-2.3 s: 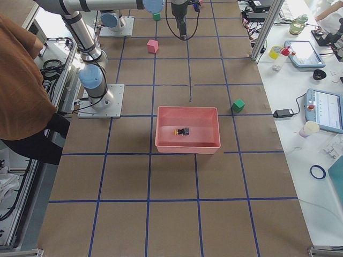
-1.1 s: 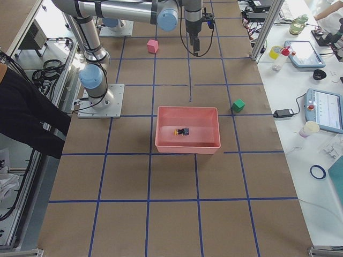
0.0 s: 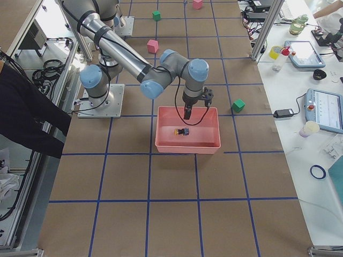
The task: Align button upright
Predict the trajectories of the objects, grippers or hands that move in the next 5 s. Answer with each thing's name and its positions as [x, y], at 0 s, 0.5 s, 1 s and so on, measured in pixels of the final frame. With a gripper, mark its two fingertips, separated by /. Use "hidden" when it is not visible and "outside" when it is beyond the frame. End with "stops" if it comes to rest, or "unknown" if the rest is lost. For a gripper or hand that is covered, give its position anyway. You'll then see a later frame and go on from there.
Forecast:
robot's right gripper: [187, 105]/[185, 119] [184, 116]/[182, 130] [182, 120]/[181, 133] [183, 121]/[181, 134] [185, 122]/[185, 136] [185, 121]/[188, 134] [183, 120]/[186, 133] [182, 119]/[185, 133] [183, 120]/[186, 134] stops

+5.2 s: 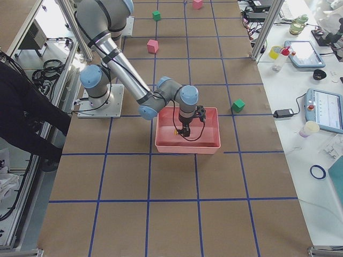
yellow-capped push button: [182, 132] [182, 132] [182, 132] [183, 130] [190, 119] [196, 107] [201, 92] [198, 64] [194, 57] [190, 54] [187, 52]
robot's right gripper: [183, 122]/[185, 136] [182, 124]/[184, 137] [181, 125]/[183, 137] [182, 128]/[183, 134] [183, 127]/[184, 133] [193, 118]/[193, 124] [201, 87]/[201, 93] [197, 62]/[198, 66] [189, 52]/[190, 55] [184, 48]/[185, 52] [185, 51]/[187, 55]

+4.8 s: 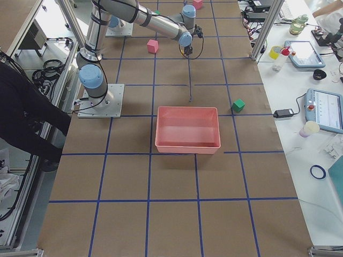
robot's left gripper: outside outside/[177, 0] outside outside outside/[169, 5] [163, 7]/[163, 14] [163, 22]/[163, 29] [164, 30]/[164, 37] [170, 37]/[169, 44] [174, 44]/[173, 50] [178, 47]/[176, 54]
robot's right gripper: [185, 51]/[187, 55] [185, 52]/[187, 56] [185, 52]/[186, 56] [183, 51]/[186, 57] [189, 44]/[192, 53] [184, 40]/[186, 50] [180, 30]/[182, 40] [182, 26]/[185, 36] [184, 26]/[186, 36] [183, 27]/[185, 38] [183, 28]/[185, 39]

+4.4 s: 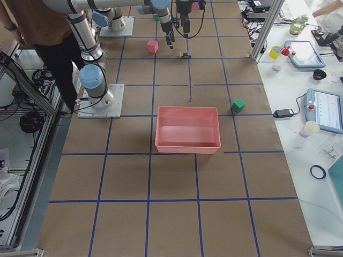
yellow-capped push button: [185, 55] [185, 55] [185, 55] [185, 55] [184, 54] [183, 53] [180, 51] [178, 50] [177, 49] [177, 50] [179, 52]
robot's left gripper: [173, 42]/[172, 49] [177, 47]/[176, 53] [180, 50]/[179, 56] [182, 52]/[181, 58] [180, 56]/[180, 59] [180, 54]/[180, 57] [176, 50]/[178, 53] [173, 51]/[177, 53] [174, 50]/[178, 51] [174, 51]/[179, 52] [176, 51]/[181, 52]

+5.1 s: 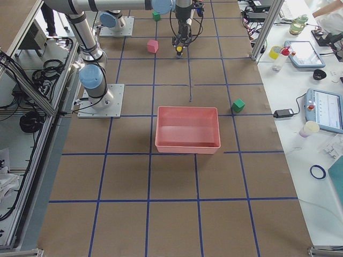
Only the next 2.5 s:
robot's left gripper: [176, 51]/[181, 52] [177, 47]/[187, 48] [189, 32]/[201, 32] [193, 14]/[202, 15] outside outside

